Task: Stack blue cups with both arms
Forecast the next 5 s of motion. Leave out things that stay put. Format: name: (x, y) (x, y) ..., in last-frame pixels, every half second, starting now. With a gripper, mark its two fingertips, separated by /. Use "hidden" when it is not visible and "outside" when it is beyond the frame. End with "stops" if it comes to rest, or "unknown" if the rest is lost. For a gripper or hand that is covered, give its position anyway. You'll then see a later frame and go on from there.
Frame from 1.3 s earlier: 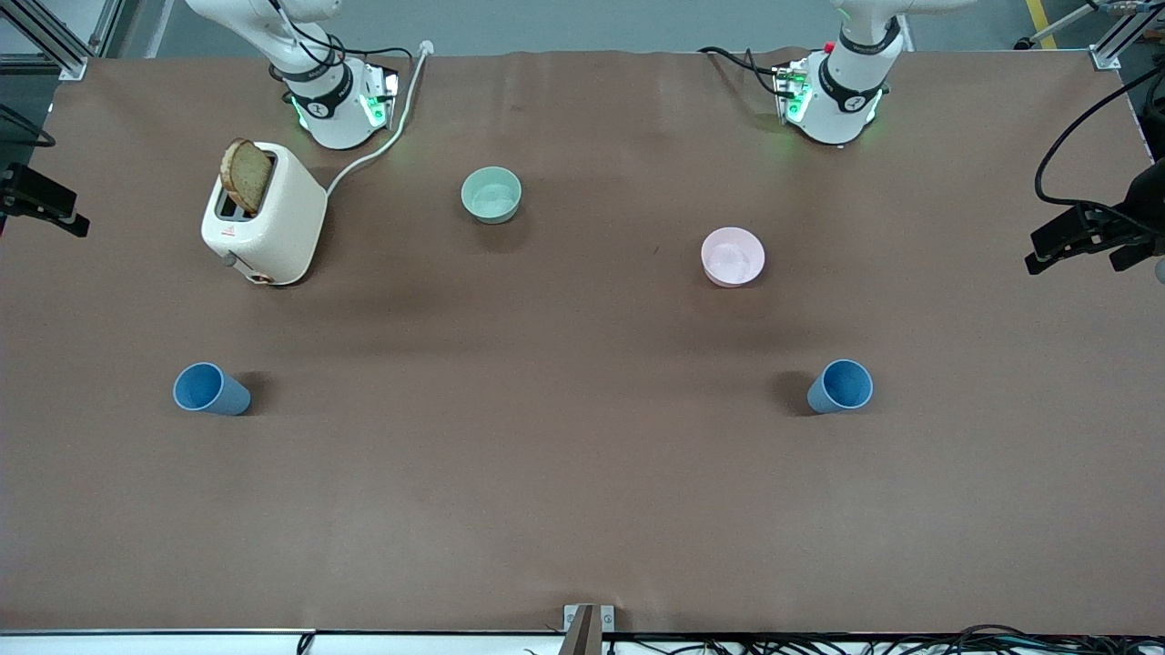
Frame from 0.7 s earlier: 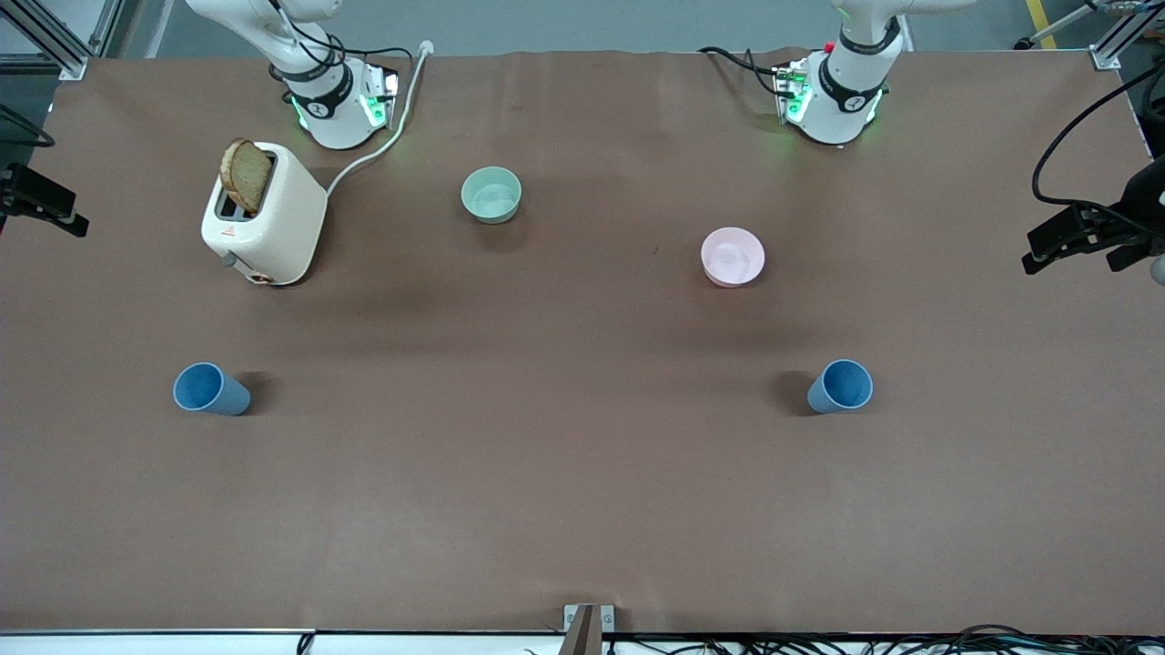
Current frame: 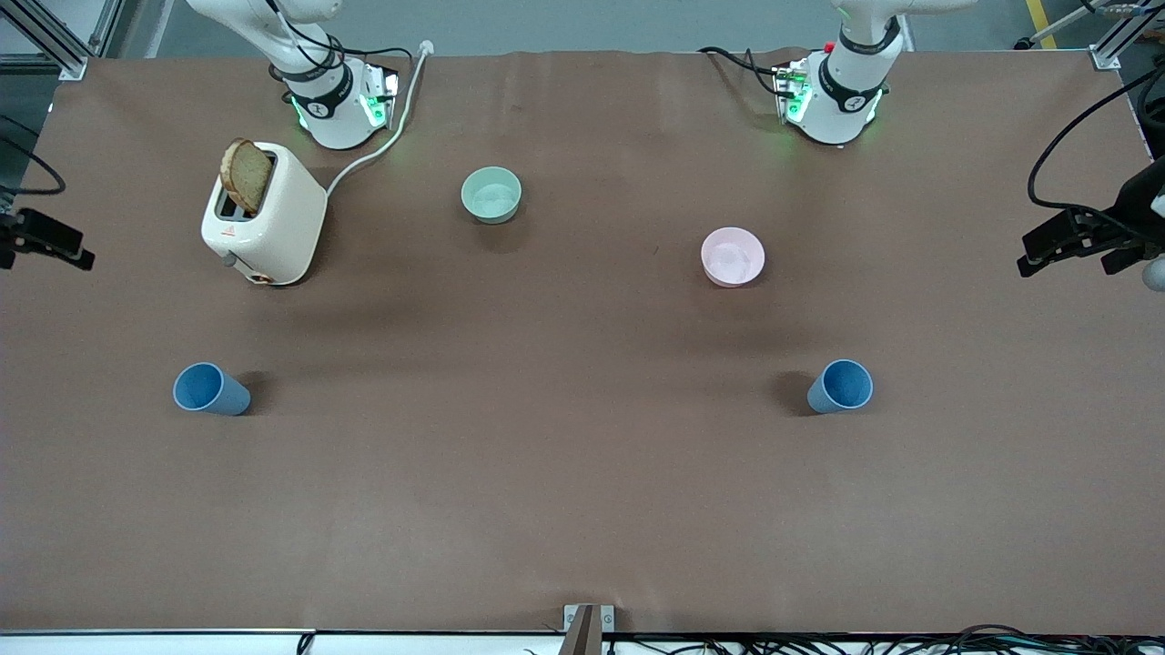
blue cup: (211, 389) (211, 389) (211, 389) (211, 389) (211, 389) (211, 389) (211, 389) (202, 386) (172, 363) (140, 316) (116, 261)
blue cup: (839, 388) (839, 388) (839, 388) (839, 388) (839, 388) (844, 391) (816, 389) (730, 369) hidden hidden (581, 340)
robot's left gripper: (1024, 271)/(1102, 268) (952, 330)/(1019, 331) (889, 372)/(947, 373) (861, 385)/(913, 386) (847, 385)/(889, 387) (863, 384)/(867, 384) (863, 398)/(867, 398) (688, 361)/(691, 363) (622, 360)/(625, 363) (602, 351)/(603, 353) (593, 342)/(606, 361)
robot's right gripper: (15, 262)/(89, 263) (62, 314)/(122, 319) (105, 353)/(159, 358) (139, 377)/(188, 383) (155, 385)/(201, 391) (160, 386)/(206, 392) (173, 389)/(199, 392) (181, 389)/(184, 389) (140, 365)/(143, 365) (108, 318)/(111, 318) (86, 262)/(89, 262)

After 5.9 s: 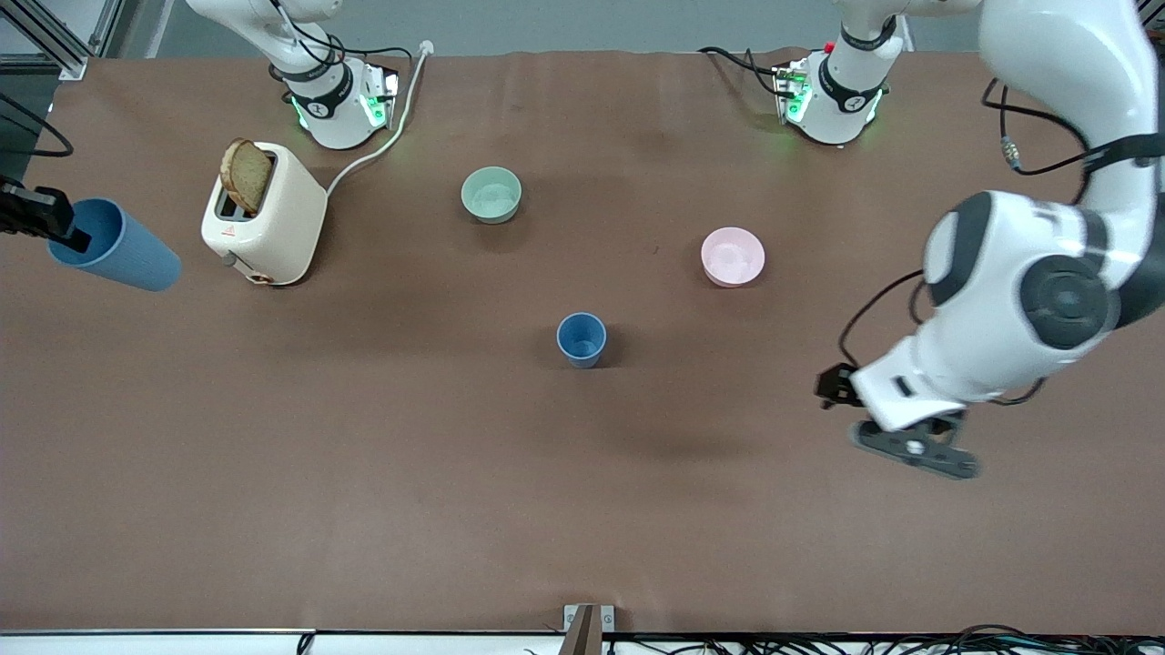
blue cup: (115, 246) (239, 269) (406, 302) (502, 304) (551, 302) (580, 303) (582, 315) (581, 332) stops
robot's left gripper: (828, 404)/(894, 425) (987, 391)/(1063, 391) (1041, 321)/(1122, 314) (1018, 297)/(1094, 291) (1017, 292)/(1093, 286) (1016, 291)/(1091, 285) (1019, 288)/(1095, 283) (1016, 283)/(1092, 278) (1004, 274)/(1080, 270) (1007, 273)/(1084, 269) (1014, 272)/(1092, 268)
robot's right gripper: (83, 245)/(86, 245) (212, 271)/(215, 271) (376, 303)/(379, 303) (481, 307)/(484, 307) (532, 301)/(535, 301) (554, 302)/(557, 302) (558, 316)/(561, 316) (553, 320)/(562, 321) (509, 331)/(557, 337) (306, 326)/(364, 338) (78, 299)/(141, 310)

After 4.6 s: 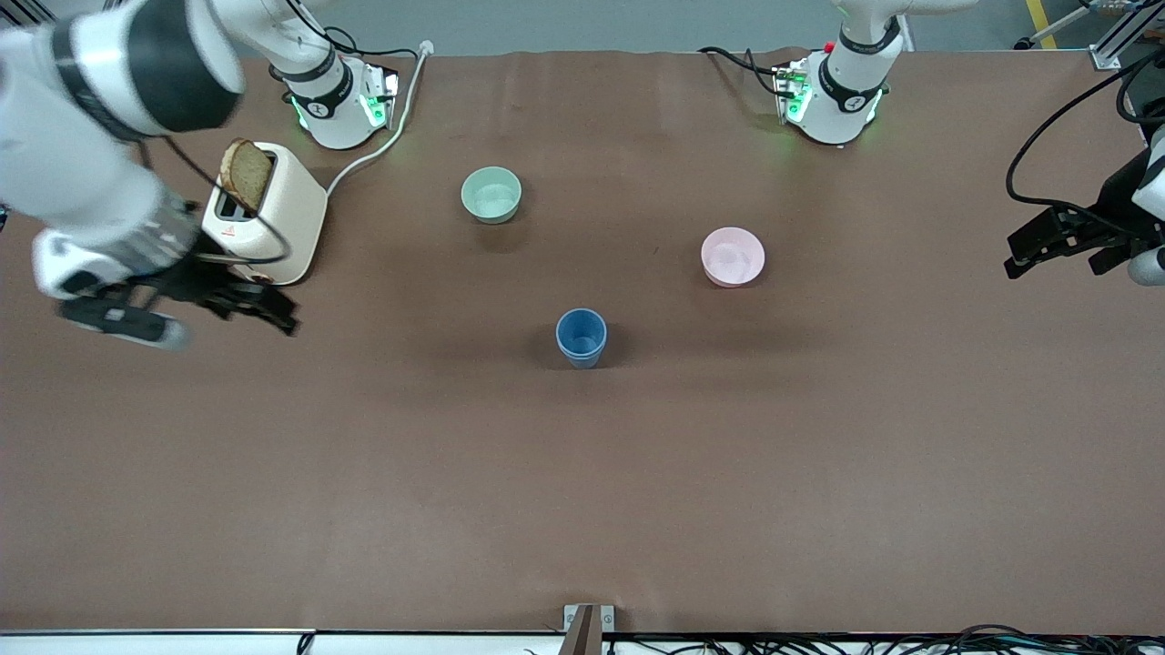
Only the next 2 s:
robot's right gripper: (235, 316)/(295, 330) (44, 286)/(109, 297) outside/(65, 223) outside/(58, 161) outside/(61, 157)

